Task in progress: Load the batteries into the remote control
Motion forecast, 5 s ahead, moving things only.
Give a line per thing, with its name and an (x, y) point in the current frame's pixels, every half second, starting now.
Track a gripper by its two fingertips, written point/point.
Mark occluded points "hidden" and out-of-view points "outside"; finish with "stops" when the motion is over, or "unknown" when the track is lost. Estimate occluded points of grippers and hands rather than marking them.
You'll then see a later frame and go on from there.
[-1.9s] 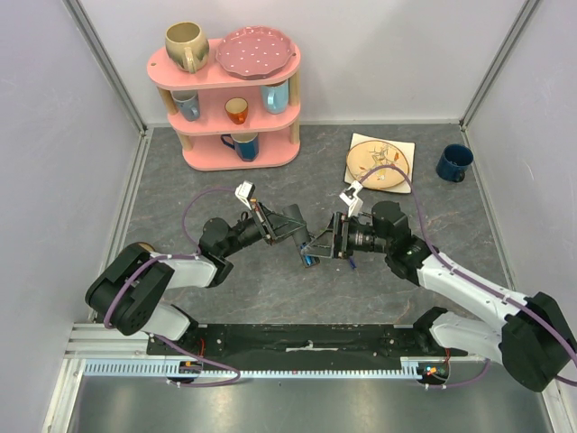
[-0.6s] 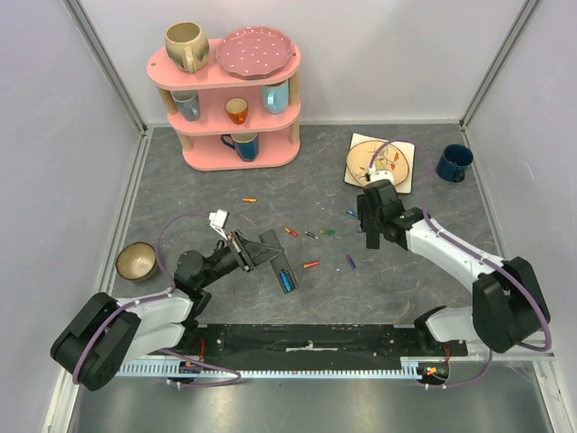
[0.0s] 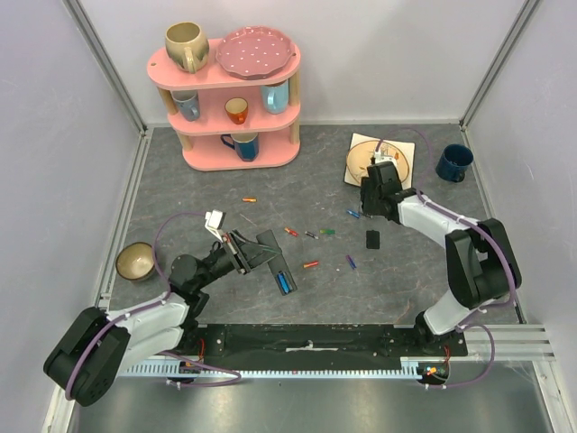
robot's right gripper: (364, 207)/(378, 208) (349, 208)/(365, 207) (327, 229)/(341, 224) (324, 236)/(338, 229) (325, 234)/(338, 227) (325, 232)/(335, 227) (325, 231)/(328, 229) (320, 232)/(329, 229) (321, 229)/(329, 226) (326, 227)/(327, 227) (343, 237)/(343, 237)

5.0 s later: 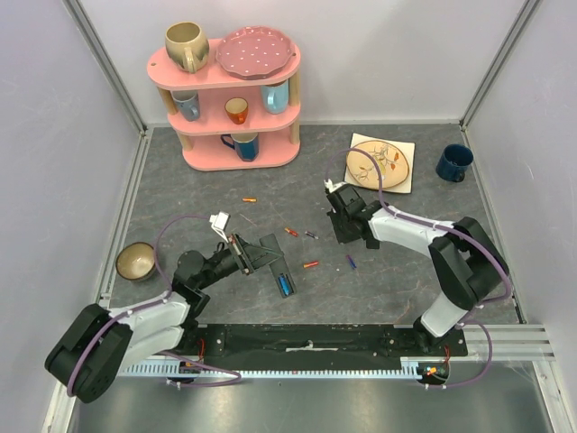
black remote control: (278, 265) (282, 262) (291, 258) (297, 254) stops
blue battery: (284, 285) (288, 281) (296, 275) (303, 272) stops
green battery: hidden (340, 236) (321, 246) (311, 266) (310, 267) (310, 266) (309, 266) (310, 267) stops
robot's left gripper: (282, 252)/(282, 252) (286, 249)/(286, 249) (294, 247)/(295, 246) (301, 241)/(301, 241) stops
robot's right gripper: (343, 237)/(343, 237) (342, 240)/(342, 240) (325, 251)/(325, 251) (315, 270)/(315, 270) (314, 271)/(314, 271) (315, 272)/(315, 272) (314, 269)/(314, 269) (313, 268)/(313, 268) (312, 268)/(315, 267) (311, 267)/(317, 264) (309, 263)/(317, 260)

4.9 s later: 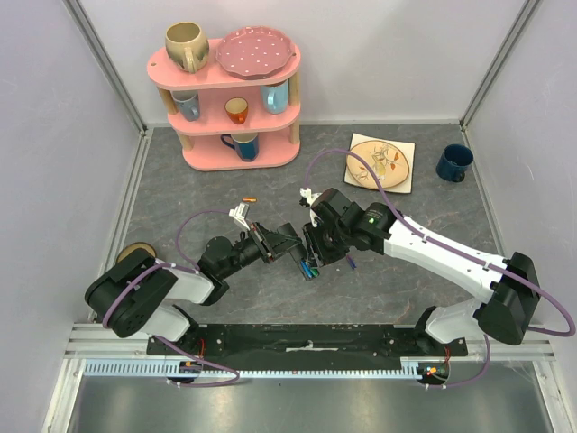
robot's right gripper: (310, 265)/(318, 261) (306, 257)/(315, 253) (316, 253)/(332, 245) (310, 266)/(325, 254) (308, 267)/(321, 258) (312, 270)/(320, 261) (313, 273)/(318, 264) stops

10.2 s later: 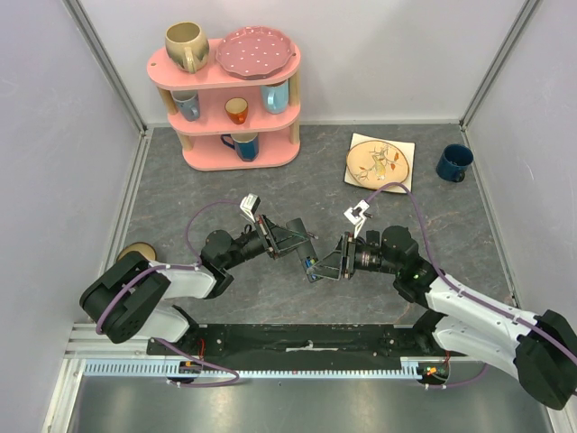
black remote control: (304, 250) (304, 250) (304, 250) (304, 250) (305, 250) (305, 250) (303, 250) (295, 253) (289, 258) stops
blue battery: (309, 269) (309, 269) (309, 269) (310, 269) (310, 270) (310, 270) (308, 270) (301, 273) (294, 279) stops
green battery: (314, 267) (314, 267) (314, 267) (315, 268) (316, 269) (316, 269) (313, 268) (306, 271) (299, 277) stops
robot's left gripper: (309, 237)/(309, 237) (309, 238)/(309, 237) (309, 238)/(309, 237) (309, 237)/(309, 236) (309, 238)/(309, 237) (309, 238)/(309, 237) (308, 237)/(308, 237) (296, 241)/(296, 241) (293, 245)/(293, 245) stops
robot's right gripper: (307, 271)/(312, 267) (309, 271)/(313, 269) (310, 270)/(312, 269) (311, 264)/(316, 261) (312, 264)/(316, 261) (312, 265)/(314, 263) (314, 253)/(322, 249) (355, 217)/(378, 217) (365, 236)/(385, 235) stops

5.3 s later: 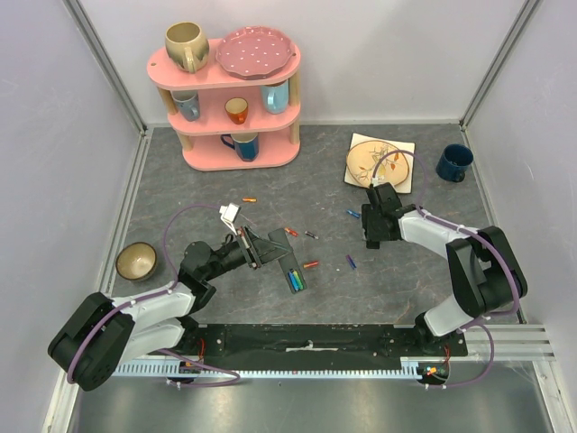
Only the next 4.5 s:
black remote control: (288, 261) (288, 260) (291, 255) (298, 245) (302, 242) (301, 247) stops
blue battery: (293, 281) (294, 281) (298, 275) (305, 264) (310, 260) (309, 264) hidden hidden hidden hidden
green battery: (298, 280) (298, 279) (302, 273) (309, 262) (314, 258) (313, 263) hidden hidden hidden hidden
black battery cover: (372, 239) (372, 240) (368, 241) (355, 244) (331, 259) (321, 263) (316, 264) (311, 264) stops
robot's left gripper: (292, 248)/(292, 248) (292, 248)/(292, 248) (294, 244)/(295, 244) (300, 233)/(301, 232) (304, 229)/(304, 229) (303, 236)/(304, 235) stops
robot's right gripper: (367, 237)/(381, 237) (368, 237)/(379, 237) (365, 232)/(376, 232) (354, 239)/(364, 235) (327, 256)/(337, 249) (318, 262)/(328, 255) (310, 265)/(320, 257) (307, 264)/(317, 257) stops

